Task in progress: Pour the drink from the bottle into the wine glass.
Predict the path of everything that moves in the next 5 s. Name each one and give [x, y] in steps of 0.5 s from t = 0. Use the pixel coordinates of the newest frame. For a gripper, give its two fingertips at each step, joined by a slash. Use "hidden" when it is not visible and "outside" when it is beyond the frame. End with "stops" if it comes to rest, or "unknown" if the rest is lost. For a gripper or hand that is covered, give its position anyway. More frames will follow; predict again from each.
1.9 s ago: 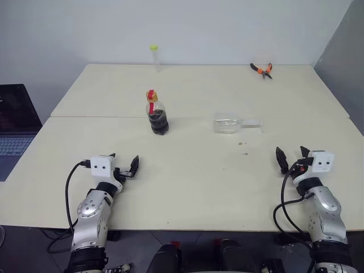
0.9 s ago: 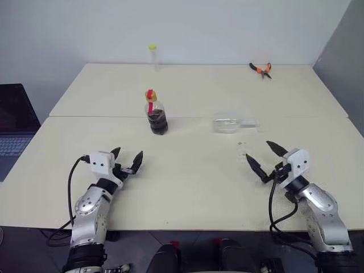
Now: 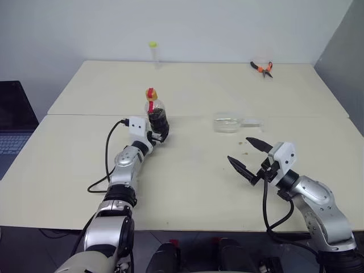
plastic bottle of dark drink: [157, 115] [157, 115] [157, 114] [178, 124] [210, 160] [220, 170] [222, 171] [225, 172] [226, 172] [226, 170] [227, 168]
yellow bottle cap with red tape: [151, 95] [151, 95] [153, 95] [176, 106] [215, 142] [227, 152] [229, 154] [232, 156] [233, 157] [234, 154] [236, 151]
left gripper: [148, 121]/[168, 125] [150, 115]/[169, 118] [151, 113]/[168, 115] [174, 123]/[190, 128] [214, 158]/[221, 170] [226, 167]/[230, 180] [228, 168]/[231, 180] [229, 168]/[233, 181] [230, 169]/[233, 181] [231, 166]/[234, 178] [231, 164]/[235, 176]
right gripper: [227, 156]/[246, 138] [226, 152]/[245, 135] [223, 153]/[241, 134] [225, 155]/[244, 135] [224, 167]/[240, 139] [218, 164]/[233, 136] [220, 162]/[230, 141] [224, 162]/[227, 147] [226, 162]/[230, 149] [226, 157]/[236, 144] [226, 152]/[242, 140]

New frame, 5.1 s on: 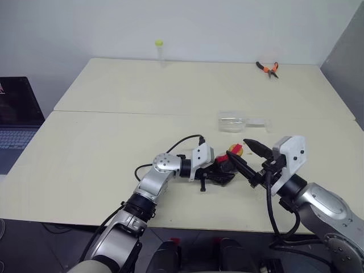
yellow bottle cap with red tape: [236, 150] [236, 150] [240, 154] [238, 153] [240, 154] [240, 155] [239, 155] [240, 155] [240, 155] [240, 155] [248, 159]
right gripper: [226, 151]/[243, 139] [228, 152]/[241, 145] [235, 160]/[239, 147] [239, 162]/[242, 139] [226, 148]/[245, 127] [233, 156]/[252, 132] [237, 166]/[252, 139] [240, 168]/[256, 145] [235, 160]/[252, 141] [228, 153]/[241, 141] [238, 157]/[246, 150]

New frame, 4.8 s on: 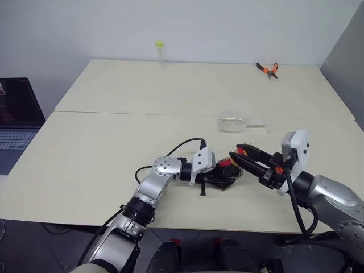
plastic bottle of dark drink: [230, 169] [230, 169] [230, 169] [226, 164] [215, 150] [163, 124] [139, 119] [130, 117] [130, 117] [126, 118] [122, 119]
yellow bottle cap with red tape: [239, 155] [263, 166] [275, 179] [274, 181] [274, 183] [274, 183] [274, 183] [274, 183] [274, 183] [272, 182] [269, 178]
left gripper: [232, 167]/[235, 180] [231, 167]/[235, 180] [232, 167]/[235, 179] [228, 161]/[233, 173] [216, 146]/[224, 156] [155, 123]/[171, 127] [132, 120]/[148, 122] [123, 123]/[144, 124] [134, 136]/[157, 142] [162, 138]/[178, 154] [177, 137]/[190, 157]
right gripper: [229, 152]/[236, 145] [252, 164]/[260, 159] [264, 175]/[273, 170] [259, 173]/[274, 163] [242, 168]/[260, 148] [210, 158]/[225, 134] [197, 154]/[211, 131] [193, 154]/[207, 130] [213, 151]/[229, 128] [243, 137]/[255, 116] [248, 129]/[256, 108]

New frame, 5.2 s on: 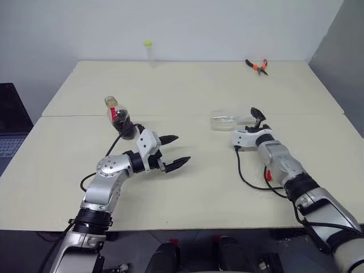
clear wine glass: [233, 121] [230, 118] [214, 119] [194, 120] [188, 122] [190, 121] [192, 121] stops
left gripper: [179, 137]/[191, 157] [182, 135]/[195, 155] [171, 140]/[184, 160] [159, 147]/[172, 166] [152, 148]/[166, 167] [149, 143]/[164, 162] [146, 138]/[163, 158] [140, 135]/[159, 155] [134, 131]/[154, 151] [109, 130]/[135, 139] [110, 126]/[136, 130]
right gripper: [245, 129]/[252, 107] [243, 119]/[246, 112] [222, 124]/[227, 119] [196, 131]/[201, 128] [188, 138]/[195, 134] [192, 145]/[202, 136] [196, 153]/[209, 139] [201, 159]/[217, 141] [210, 162]/[226, 141] [212, 164]/[225, 139] [209, 160]/[222, 134]

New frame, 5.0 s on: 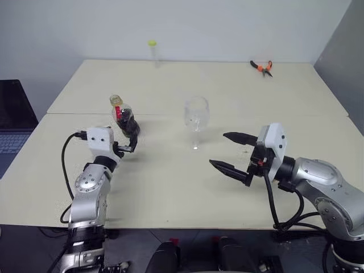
plastic bottle of dark drink: [124, 118] [124, 118] [133, 105] [150, 88] [169, 90] [171, 88] [172, 83] [172, 80] [173, 80] [174, 78] [175, 76]
left gripper: [110, 126]/[136, 130] [115, 118]/[138, 121] [125, 105]/[144, 109] [144, 88]/[158, 95] [163, 82]/[170, 94] [168, 78]/[170, 92] [171, 73]/[168, 88] [174, 70]/[168, 86] [176, 70]/[169, 87] [177, 69]/[170, 85] [178, 66]/[171, 82]
right gripper: [209, 160]/[222, 134] [203, 157]/[217, 130] [203, 151]/[219, 125] [200, 141]/[219, 118] [191, 131]/[212, 113] [189, 130]/[211, 113] [187, 130]/[209, 113] [186, 130]/[208, 114] [186, 130]/[207, 114] [186, 128]/[209, 112] [188, 127]/[211, 111]

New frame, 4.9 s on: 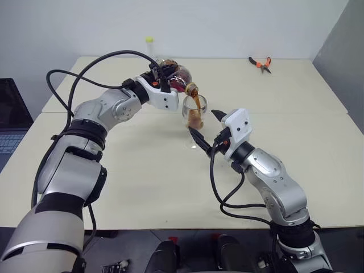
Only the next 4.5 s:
plastic bottle of dark drink: [176, 76] [174, 76] [173, 76] [172, 77] [173, 76] [169, 74] [143, 104] [132, 116] stops
left gripper: [178, 67]/[172, 82] [176, 66]/[170, 82] [174, 66]/[169, 83] [174, 66]/[169, 83] [175, 65]/[170, 82] [164, 67]/[172, 80] [135, 104]/[150, 109] [123, 116]/[139, 117] [123, 118]/[145, 121] [111, 125]/[137, 128]
right gripper: [188, 126]/[211, 110] [189, 128]/[211, 111] [189, 129]/[212, 112] [189, 129]/[212, 112] [189, 129]/[212, 113] [187, 133]/[208, 116] [185, 144]/[204, 123] [181, 146]/[199, 124] [181, 148]/[199, 126] [207, 145]/[227, 128]

